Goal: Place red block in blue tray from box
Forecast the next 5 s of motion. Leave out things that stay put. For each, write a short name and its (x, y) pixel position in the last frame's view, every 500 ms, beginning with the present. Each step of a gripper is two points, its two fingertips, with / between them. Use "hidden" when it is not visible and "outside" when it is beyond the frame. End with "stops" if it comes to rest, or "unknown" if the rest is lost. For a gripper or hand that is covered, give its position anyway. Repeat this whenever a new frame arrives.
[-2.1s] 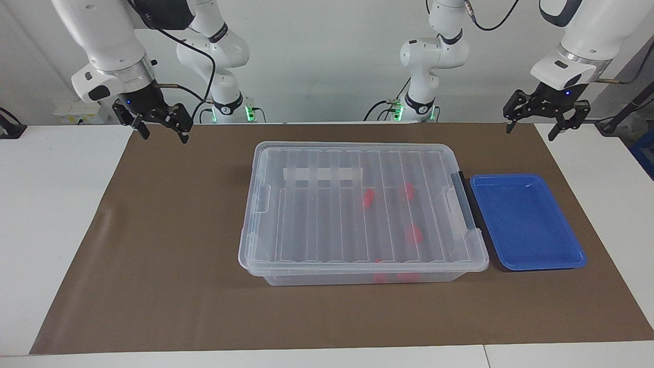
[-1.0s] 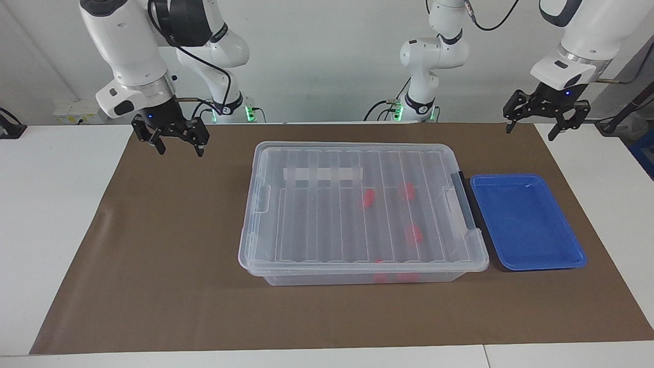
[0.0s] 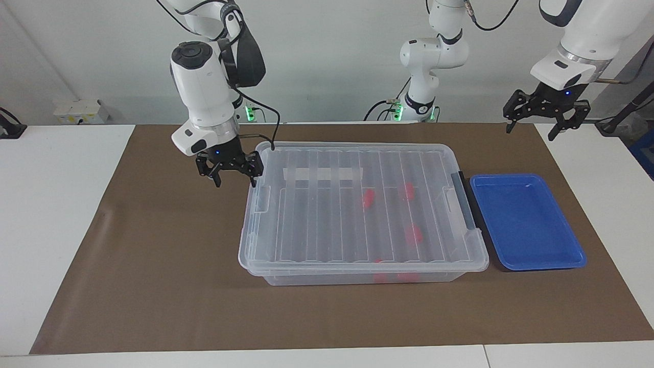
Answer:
clear plastic box lid: (359, 204) (359, 204) (357, 204) (344, 204) (323, 205) (301, 205) (284, 205) (275, 205) stops
robot's left gripper: (511, 130)/(551, 137) (511, 130)/(551, 137) (511, 130)/(551, 137) (511, 130)/(551, 137) (511, 130)/(551, 137) (510, 131)/(549, 136) (498, 136)/(534, 132) (483, 138)/(516, 132) (453, 136)/(486, 132) (426, 156)/(457, 152) (404, 183)/(434, 181)
robot's right gripper: (219, 184)/(252, 184) (226, 203)/(257, 203) (222, 205)/(253, 206) (207, 209)/(240, 208) (184, 213)/(217, 210) (158, 214)/(192, 211) (141, 215)/(176, 209) (133, 213)/(168, 207) (136, 208)/(171, 202) (144, 177)/(180, 177) (139, 156)/(174, 160)

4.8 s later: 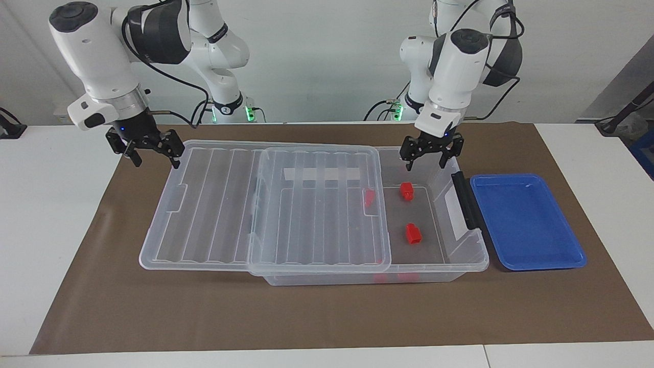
robot's left gripper: (412, 168)/(442, 165) (402, 194)/(433, 192) (406, 207)/(436, 205) (405, 226)/(435, 224) (408, 232)/(436, 230) (407, 233)/(435, 231) (405, 239)/(433, 237) (404, 241)/(432, 239) (404, 241)/(431, 240) (408, 243)/(426, 242) (408, 243)/(425, 242)
robot's right gripper: (140, 164)/(176, 166) (148, 153)/(184, 157) (150, 152)/(185, 156) (149, 151)/(185, 154) (148, 148)/(184, 151) (149, 145)/(185, 149) (149, 140)/(186, 144) (149, 136)/(185, 140) stops

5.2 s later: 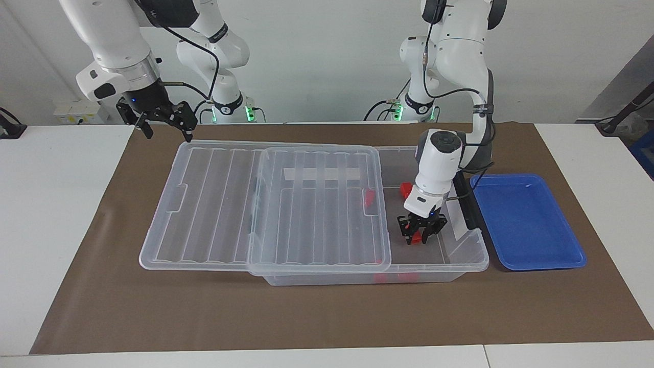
red block: (416, 236) (416, 236) (417, 232) (431, 205) (446, 184) (477, 180) (539, 187) (544, 201) (533, 210) (528, 217) (519, 220)
robot's left gripper: (410, 243)/(424, 242) (412, 244)/(422, 243) (413, 241)/(423, 240) (425, 219)/(436, 217) (439, 190)/(450, 188) (504, 184)/(517, 184) (538, 197)/(552, 198) (540, 205)/(552, 207) (527, 217)/(539, 219) (522, 225)/(534, 226) (514, 225)/(525, 226)
robot's right gripper: (152, 135)/(189, 139) (152, 135)/(189, 139) (152, 135)/(189, 139) (152, 136)/(189, 139) (151, 136)/(188, 139) (152, 136)/(189, 139) (150, 149)/(179, 152) (141, 199)/(141, 199) (136, 239)/(136, 239) (137, 250)/(138, 250) (148, 250)/(148, 251)

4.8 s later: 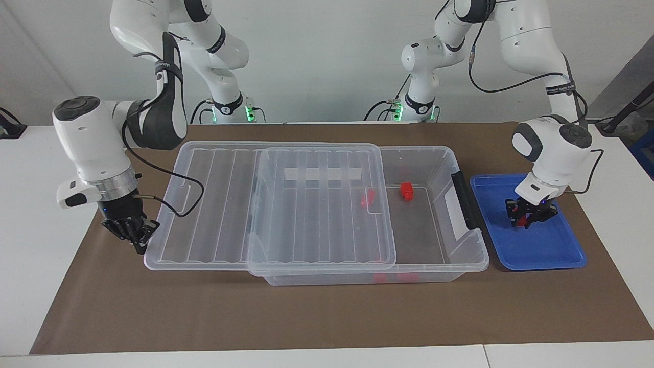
clear plastic box lid: (274, 203) (285, 203) (285, 203) (291, 203) (307, 203) (326, 203) (342, 203) (352, 204) (357, 204) stops
robot's left gripper: (517, 225)/(528, 226) (513, 225)/(524, 227) (507, 223)/(530, 226) (507, 221)/(532, 224) (511, 203)/(540, 206) (520, 175)/(554, 178) (512, 151)/(547, 155) (493, 146)/(528, 150) (499, 127)/(535, 131) (503, 124)/(540, 128) (502, 124)/(539, 128)
robot's right gripper: (142, 250)/(143, 250) (156, 246)/(156, 246) (162, 222)/(162, 222) (171, 215)/(171, 215) (188, 212)/(189, 212) (216, 208)/(217, 208) (232, 204)/(233, 203) (240, 201)/(241, 201) (243, 200)/(243, 200) (236, 202)/(236, 202) (200, 195)/(202, 195)

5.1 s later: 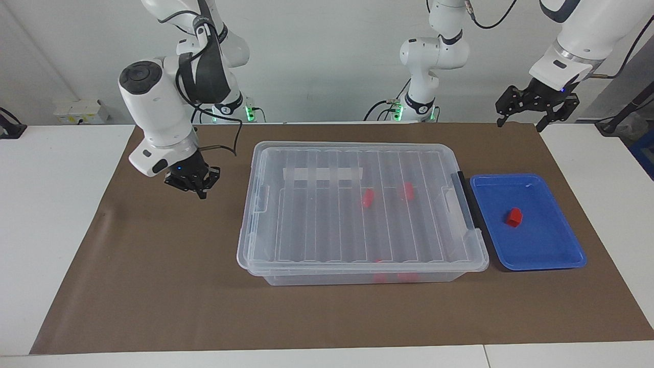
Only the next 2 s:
robot's right gripper: (190, 193)/(197, 193) (162, 166)/(197, 166) (151, 143)/(189, 144) (151, 137)/(188, 139) (150, 137)/(187, 139)

